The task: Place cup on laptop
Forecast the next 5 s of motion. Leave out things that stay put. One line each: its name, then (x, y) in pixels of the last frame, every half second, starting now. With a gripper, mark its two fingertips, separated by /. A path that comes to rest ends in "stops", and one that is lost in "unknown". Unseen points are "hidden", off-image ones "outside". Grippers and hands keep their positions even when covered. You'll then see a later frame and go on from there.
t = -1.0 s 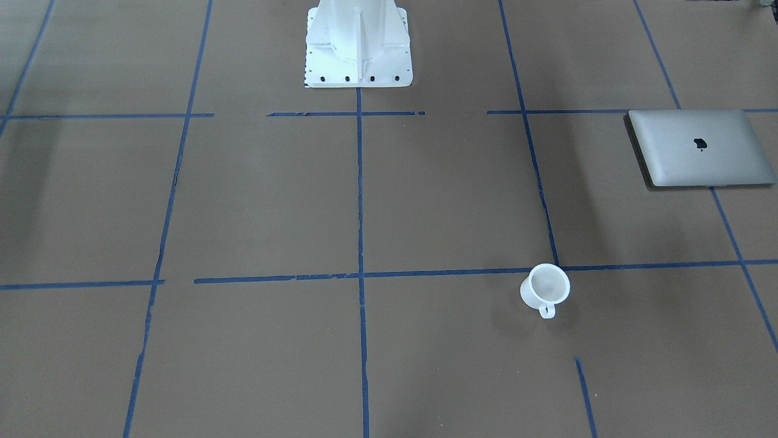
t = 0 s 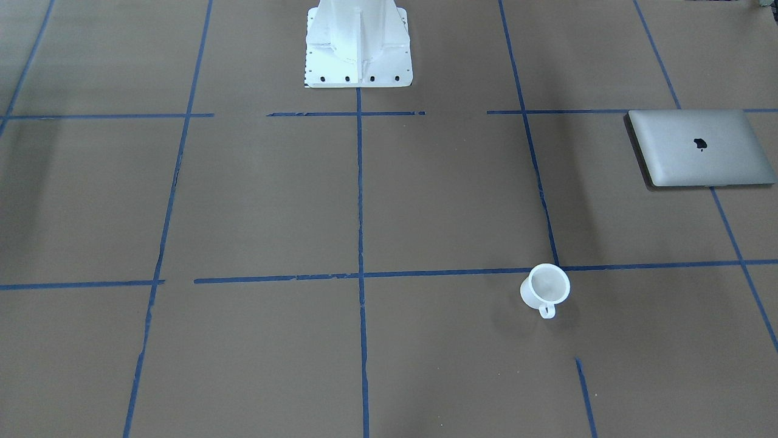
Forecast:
white cup with handle: (545, 288) (545, 288) (545, 288) (542, 286) (538, 282) (534, 278) (562, 257) (630, 214) (688, 173) (708, 142) (717, 130)
robot's left gripper: outside outside/(740, 207) (694, 277)/(646, 271) (591, 306)/(545, 308) (566, 308)/(523, 313) (544, 305)/(527, 307) (543, 306)/(536, 307) (611, 276)/(603, 277) (698, 195)/(691, 194) (715, 154)/(708, 154) (717, 157)/(711, 156)

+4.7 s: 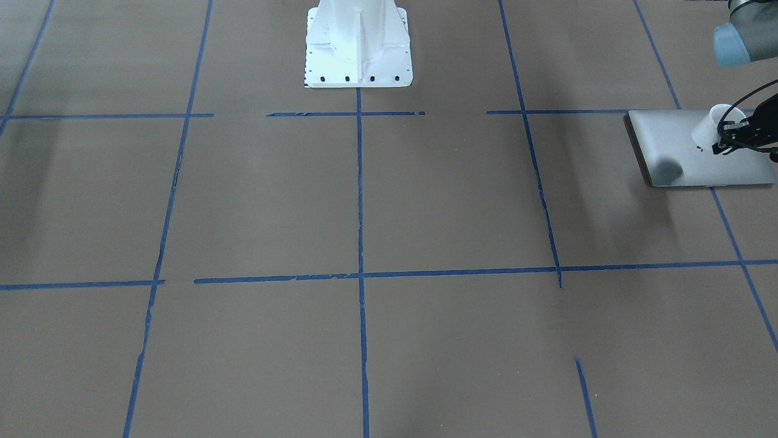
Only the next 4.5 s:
robot's left gripper: (716, 151)/(710, 151) (717, 159)/(711, 158) (716, 159)/(705, 159) (747, 160)/(712, 156) outside outside stops

